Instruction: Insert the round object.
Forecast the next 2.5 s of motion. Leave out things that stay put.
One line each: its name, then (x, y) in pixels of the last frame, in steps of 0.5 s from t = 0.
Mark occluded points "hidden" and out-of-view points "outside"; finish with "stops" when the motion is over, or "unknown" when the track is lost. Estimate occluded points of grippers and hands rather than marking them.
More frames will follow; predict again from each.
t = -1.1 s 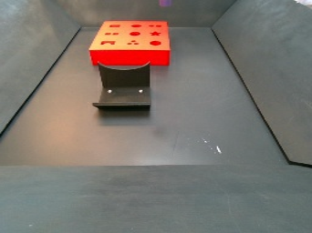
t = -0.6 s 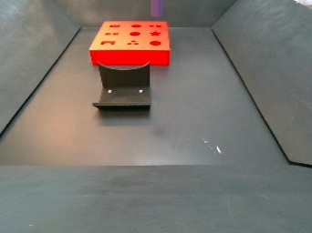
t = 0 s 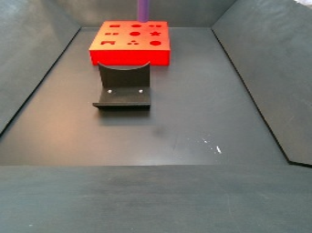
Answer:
purple cylindrical peg: (143, 11) (136, 14) (132, 17) (134, 18) stops

